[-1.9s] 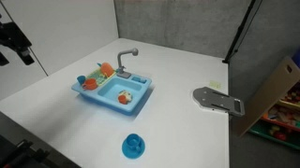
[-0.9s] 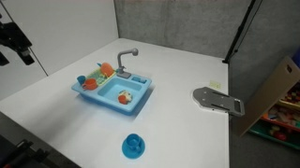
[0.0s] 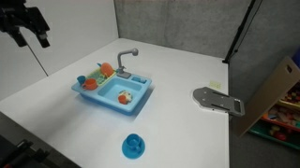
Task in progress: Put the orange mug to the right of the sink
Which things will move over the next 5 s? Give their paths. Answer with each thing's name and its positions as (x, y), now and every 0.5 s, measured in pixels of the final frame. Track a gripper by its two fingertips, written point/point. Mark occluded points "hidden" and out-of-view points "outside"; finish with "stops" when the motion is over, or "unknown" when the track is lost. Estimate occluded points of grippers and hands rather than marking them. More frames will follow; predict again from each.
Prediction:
gripper: (45, 48)/(24, 47) (70, 56)/(53, 53) (85, 59)/(69, 56) (87, 59)/(72, 55) (97, 61)/(83, 56) (105, 75)/(92, 71) (107, 81)/(94, 76) (105, 83)/(91, 79) (105, 83)/(92, 79) (104, 84)/(90, 81) (105, 86)/(93, 84)

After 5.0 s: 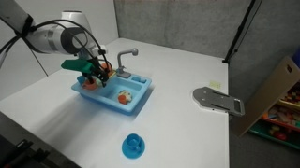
orange mug: (90, 84) (92, 84) (94, 81) (104, 78) (116, 82) (128, 84) (131, 85) (135, 87) (142, 92) (152, 98) (157, 104)
gripper: (105, 86)/(93, 84) (100, 87)/(97, 86) (101, 84)/(100, 84) (110, 81)/(109, 81) (122, 86)/(121, 85) (136, 90)/(135, 89) (137, 90)/(136, 89) (139, 93)/(138, 92) (148, 99)/(147, 98) (155, 105)/(155, 104) (159, 111)/(159, 110)

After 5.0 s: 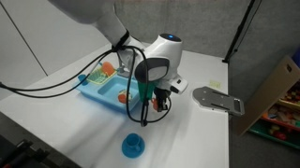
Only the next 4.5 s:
orange mug: (157, 104) (160, 110) (161, 115) stops
gripper: (159, 111)/(159, 110) (164, 117)/(163, 116) (164, 122)/(163, 118) (168, 122)/(164, 109) (170, 110)/(164, 95) (164, 102)/(155, 90) (152, 92)/(139, 82) (147, 88)/(133, 79) (143, 85)/(129, 76) (124, 64)/(108, 58)

